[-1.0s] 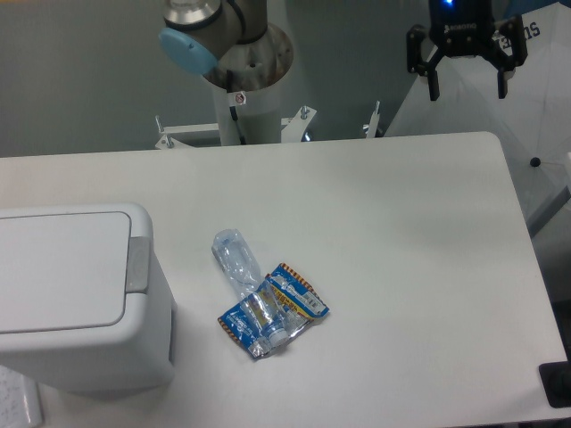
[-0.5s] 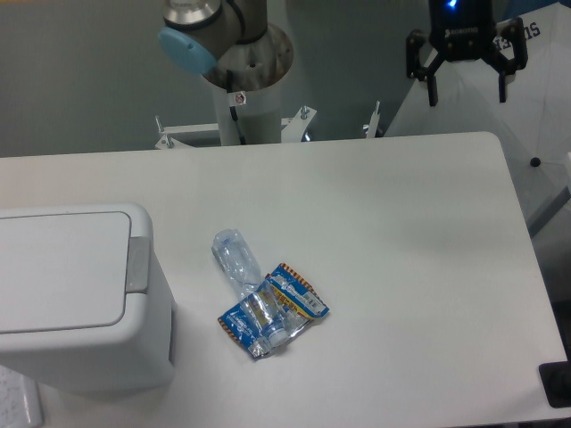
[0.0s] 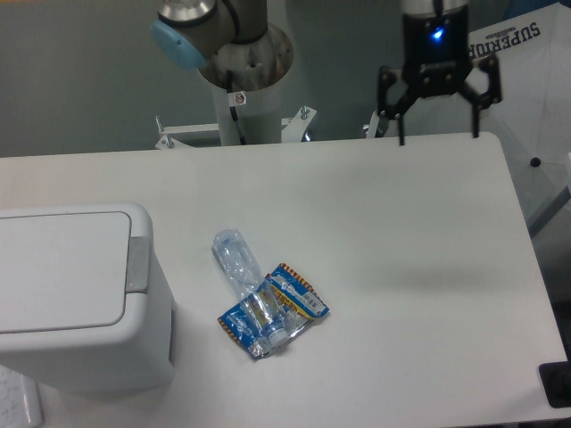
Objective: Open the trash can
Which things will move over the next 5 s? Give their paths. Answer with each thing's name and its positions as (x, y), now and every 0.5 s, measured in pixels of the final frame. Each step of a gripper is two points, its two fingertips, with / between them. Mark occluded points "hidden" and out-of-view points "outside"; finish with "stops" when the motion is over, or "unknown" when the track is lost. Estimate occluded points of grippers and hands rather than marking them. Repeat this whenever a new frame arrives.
gripper: (475, 133)/(407, 142) (389, 167)/(324, 175) (341, 197)/(278, 207) (264, 251)/(196, 254) (219, 278)/(147, 277) (216, 278)/(145, 278) (215, 277)/(145, 277) (215, 277)/(145, 276) (215, 277)/(145, 277) (215, 279)/(146, 278) (220, 273)/(147, 272)

